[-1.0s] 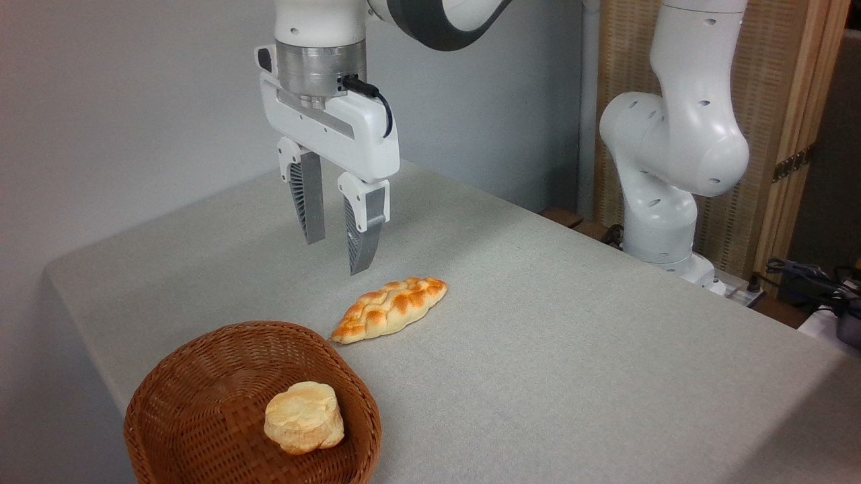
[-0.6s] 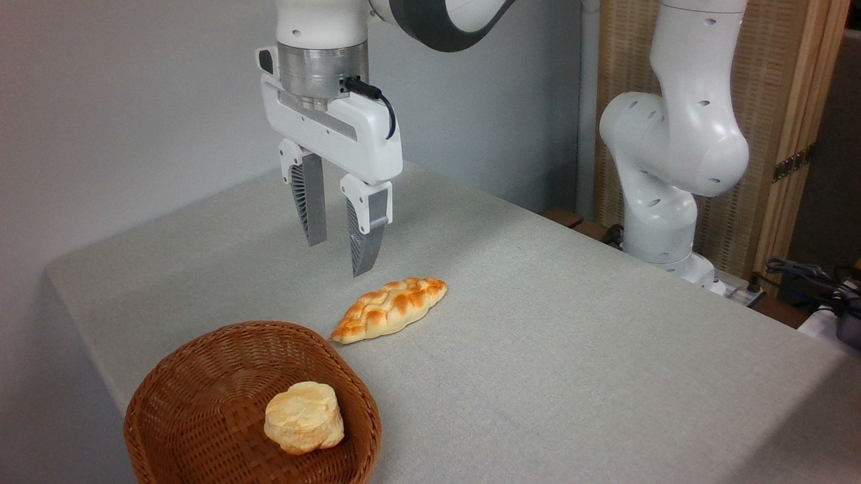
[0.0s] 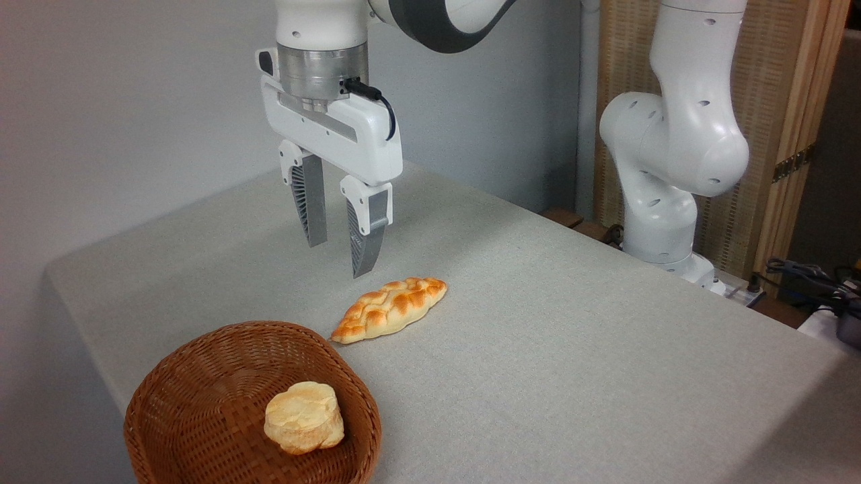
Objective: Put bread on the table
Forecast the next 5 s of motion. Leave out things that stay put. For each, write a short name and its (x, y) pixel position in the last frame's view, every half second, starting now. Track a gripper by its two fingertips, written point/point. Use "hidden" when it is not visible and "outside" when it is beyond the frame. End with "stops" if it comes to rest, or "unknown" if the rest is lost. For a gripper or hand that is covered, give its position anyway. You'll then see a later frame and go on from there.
round pale bread roll: (304, 417) (304, 417) (304, 417) (304, 417) (302, 417) (295, 404) (283, 384) (272, 363) (363, 308) (408, 319) (420, 335)
robot gripper: (318, 245)/(362, 276) (319, 247)/(362, 278) (313, 255)/(359, 288) (265, 333)/(309, 372) (272, 386)/(314, 422) (268, 396)/(306, 429) (258, 377)/(290, 407) (248, 358)/(273, 384) (342, 305)/(369, 327) (382, 312)/(412, 335) (374, 311)/(413, 339)

